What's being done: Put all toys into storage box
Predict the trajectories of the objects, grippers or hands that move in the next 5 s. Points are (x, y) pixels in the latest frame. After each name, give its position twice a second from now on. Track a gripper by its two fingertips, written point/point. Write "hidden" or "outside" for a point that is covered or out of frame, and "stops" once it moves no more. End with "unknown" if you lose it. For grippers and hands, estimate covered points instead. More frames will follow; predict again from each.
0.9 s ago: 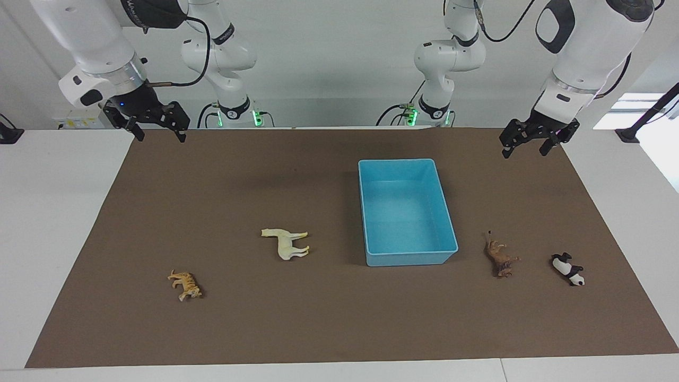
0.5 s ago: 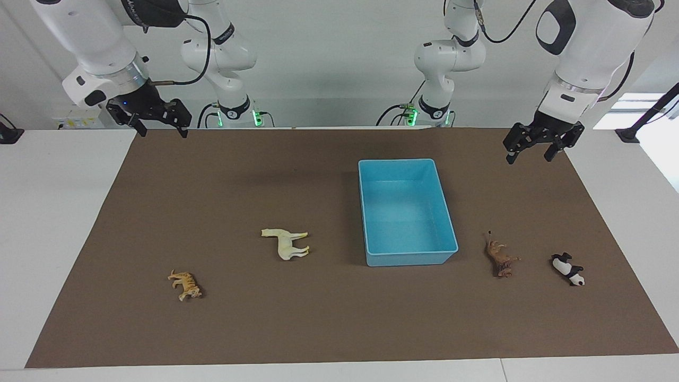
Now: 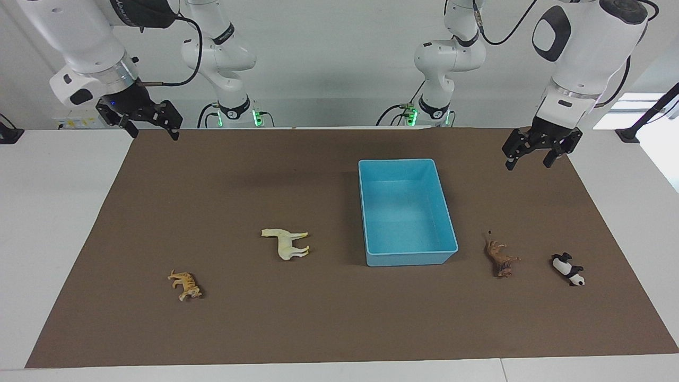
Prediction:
orange toy tiger: (186, 284) (186, 284) (186, 284) (186, 284) (186, 284) (186, 284) (189, 285) (197, 281) (206, 262) (327, 195) (389, 182)
brown toy lion: (500, 257) (500, 257) (500, 257) (500, 257) (502, 259) (512, 259) (469, 229) (396, 220) (390, 212) stops
robot's left gripper: (511, 166)/(546, 163) (508, 215)/(540, 211) (514, 257)/(543, 253) (494, 260)/(523, 256) (490, 258)/(512, 255) (501, 257)/(511, 255) (451, 223)/(461, 220) (396, 207)/(417, 201) (453, 216)/(479, 204) (574, 244)/(584, 225) (561, 268)/(579, 252)
robot's right gripper: (137, 135)/(175, 138) (141, 160)/(180, 162) (150, 217)/(188, 209) (163, 268)/(197, 250) (172, 286)/(204, 267) (170, 289)/(201, 270) (181, 291)/(202, 279) (190, 288)/(201, 281) (201, 264)/(213, 259) (320, 193)/(332, 191) (387, 180)/(397, 178)

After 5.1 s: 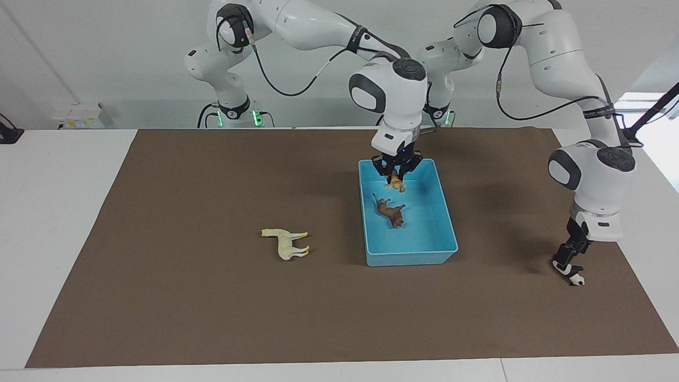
orange toy tiger: (396, 183) (384, 195) (383, 196) (383, 196) (383, 196) (383, 196) (383, 196) (383, 196) (383, 196) (376, 195) (376, 195)
cream toy llama: (286, 243) (286, 243) (286, 243) (286, 243) (287, 243) (288, 244) (308, 233) (364, 203) (403, 206) (411, 203) (411, 203)
toy panda: (568, 270) (568, 270) (570, 268) (572, 264) (501, 238) (417, 217) (415, 235) (420, 235) stops
robot's left gripper: (564, 268)/(582, 252) (565, 272)/(584, 257) (558, 271)/(573, 260) (566, 270)/(575, 264) (456, 227)/(462, 224) (410, 215)/(418, 210) (425, 198)/(449, 182) (491, 160)/(523, 151) (520, 147)/(553, 142) (511, 146)/(543, 143) (507, 145)/(539, 143)
robot's right gripper: (389, 182)/(399, 181) (367, 177)/(397, 178) (294, 217)/(328, 217) (249, 254)/(282, 254) (265, 248)/(296, 246) (273, 250)/(298, 248) (288, 240)/(302, 239) (363, 196)/(378, 196) (381, 197)/(404, 197) (323, 196)/(361, 196) (191, 215)/(233, 216)

